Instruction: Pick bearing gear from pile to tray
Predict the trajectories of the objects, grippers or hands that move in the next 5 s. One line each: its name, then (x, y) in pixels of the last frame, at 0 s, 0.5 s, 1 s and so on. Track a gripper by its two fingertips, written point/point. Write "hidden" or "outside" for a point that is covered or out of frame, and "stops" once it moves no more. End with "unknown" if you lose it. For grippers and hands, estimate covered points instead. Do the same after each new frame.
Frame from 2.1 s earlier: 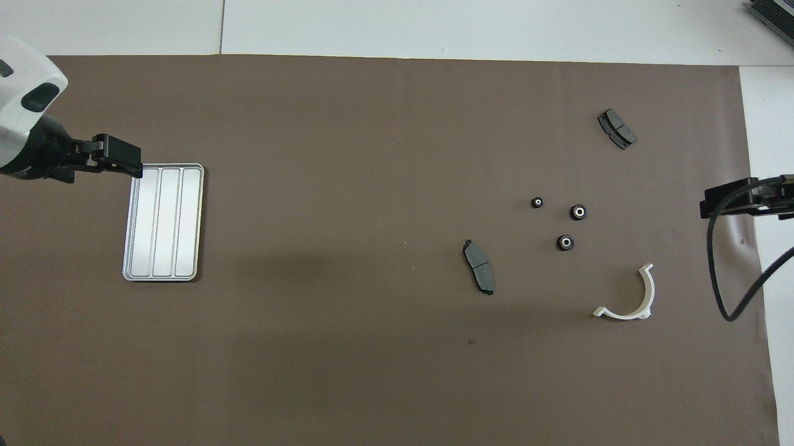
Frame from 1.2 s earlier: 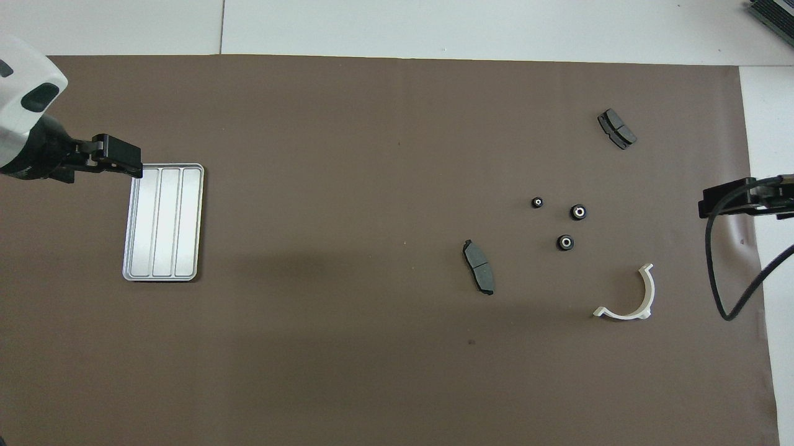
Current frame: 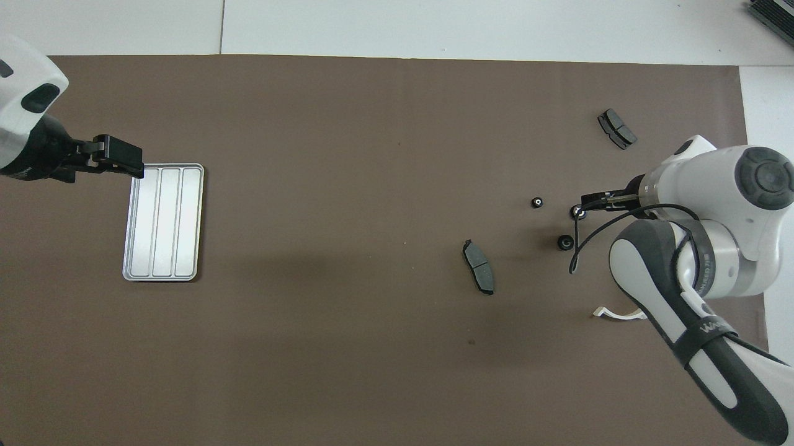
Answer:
robot's left gripper: (132, 168)/(66, 173) (130, 168)/(64, 174) (83, 166)/(15, 176) (58, 170)/outside (66, 182)/outside (76, 182)/(2, 187) (85, 189)/(12, 193) (99, 189)/(27, 192) (103, 191)/(32, 192) (108, 191)/(38, 192) (122, 189)/(53, 191)
robot's right gripper: (638, 199)/(592, 202) (610, 203)/(568, 210) (601, 206)/(567, 212) (595, 207)/(568, 212) (589, 209)/(574, 211) (585, 208)/(570, 210) (553, 196)/(536, 196) (469, 217)/(451, 215) (405, 230)/(388, 227) (383, 232)/(367, 229) (391, 235)/(360, 229)

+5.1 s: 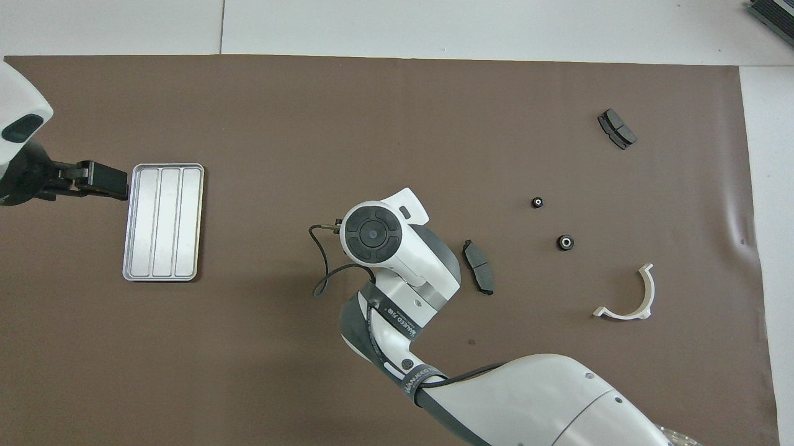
black bearing gear: (564, 243) (564, 243) hidden (564, 243) (564, 243) (564, 243) (564, 243) (563, 242) (565, 232) (568, 224) (562, 217)
robot's left gripper: (124, 189)/(55, 191) (171, 187)/(106, 194) (265, 181)/(207, 190) (322, 177)/(271, 184) (367, 182)/(320, 189) (385, 206)/(342, 210) (390, 222)/(348, 227) (392, 225)/(351, 230) (390, 229)/(358, 233) (386, 229)/(361, 233) (381, 228)/(364, 231)
robot's right gripper: (393, 234)/(358, 228) (480, 185)/(433, 175) (570, 180)/(522, 181) (597, 202)/(553, 209) (591, 231)/(549, 239) (582, 241)/(553, 248) (580, 245)/(554, 252) (574, 247)/(561, 250) (575, 238)/(562, 241) (578, 231)/(565, 233) (568, 227)/(554, 228)

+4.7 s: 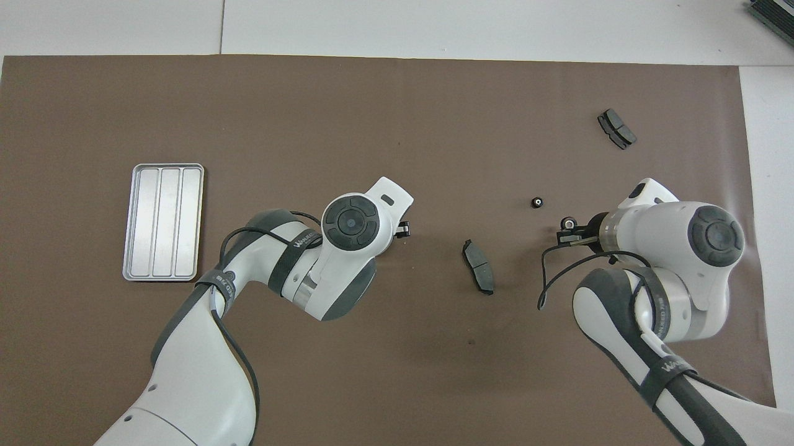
black bearing gear: (568, 223) (558, 214) (537, 212) (515, 218) hidden hidden hidden hidden hidden (365, 224) (365, 224)
robot's left gripper: (383, 228)/(363, 231) (380, 228)/(364, 230) (346, 201)/(330, 204) (251, 182)/(233, 183) (176, 192)/(158, 190) (166, 214)/(149, 212) (175, 212)/(159, 209) (178, 208)/(161, 206) (188, 197)/(158, 192) (248, 184)/(216, 184) (308, 188)/(278, 191)
robot's right gripper: (578, 230)/(564, 232) (565, 222)/(550, 223) (552, 222)/(536, 222) (486, 232)/(469, 230) (409, 232)/(393, 229) (381, 235)/(367, 233) (373, 228)/(359, 226) (381, 231)/(355, 228) (423, 207)/(378, 198) (530, 164)/(481, 164) (578, 171)/(534, 182)

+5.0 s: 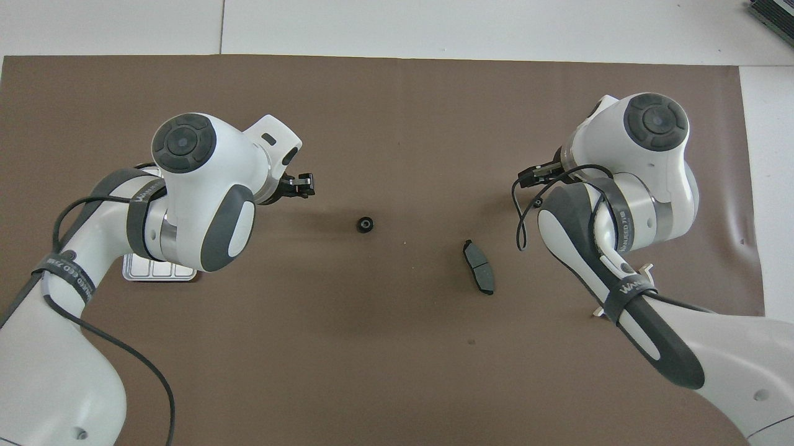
robot's left gripper: (306, 188)/(276, 191) (353, 198)/(326, 203) (378, 215)/(352, 219) (378, 217)/(353, 221) (377, 216)/(353, 220) (375, 216)/(354, 220) (372, 216)/(357, 218) (363, 207)/(347, 210) (293, 179)/(276, 182) (186, 189)/(169, 188) (143, 215)/(127, 212)
robot's right gripper: (577, 171)/(534, 181) (561, 189)/(531, 197) (552, 199)/(529, 206) (550, 201)/(530, 207) (545, 202)/(535, 205) (539, 194)/(528, 196) (536, 188)/(525, 190) (519, 184)/(507, 184) (469, 196)/(457, 195) (392, 222)/(381, 220) (379, 225)/(368, 223)

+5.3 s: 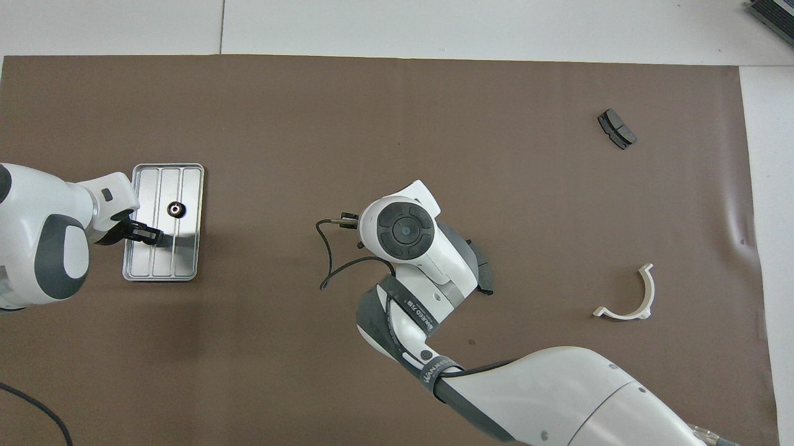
robot's left gripper: (153, 232)/(137, 228) (157, 237)/(134, 232) (171, 218)/(145, 213) (256, 212)/(233, 213) (328, 208)/(305, 212) (365, 197)/(343, 202) (382, 207)/(361, 212) (381, 211)/(361, 215) (382, 216)/(363, 220) stops
robot's right gripper: (379, 224)/(368, 222) (385, 225)/(367, 222) (414, 204)/(371, 196) (506, 158)/(457, 149) (575, 144)/(520, 136) (668, 155)/(605, 148) (758, 187)/(686, 181) (785, 203)/(712, 197) (780, 206)/(707, 201) stops

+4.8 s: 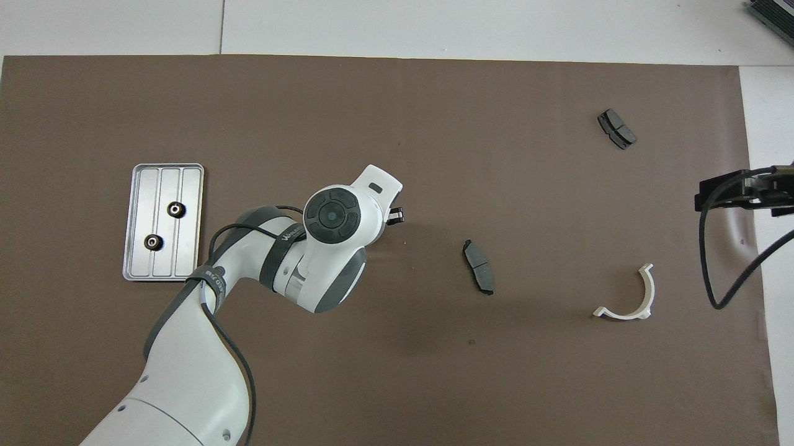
robot's left gripper: (378, 217)/(367, 219) (374, 213)/(364, 216) (316, 186)/(305, 189) (202, 187)/(190, 186) (135, 195)/(123, 193) (143, 195)/(131, 193) (152, 192)/(133, 190) (151, 189)/(126, 184) (125, 199)/(95, 193) (95, 218)/(40, 207) (80, 227)/(14, 214)

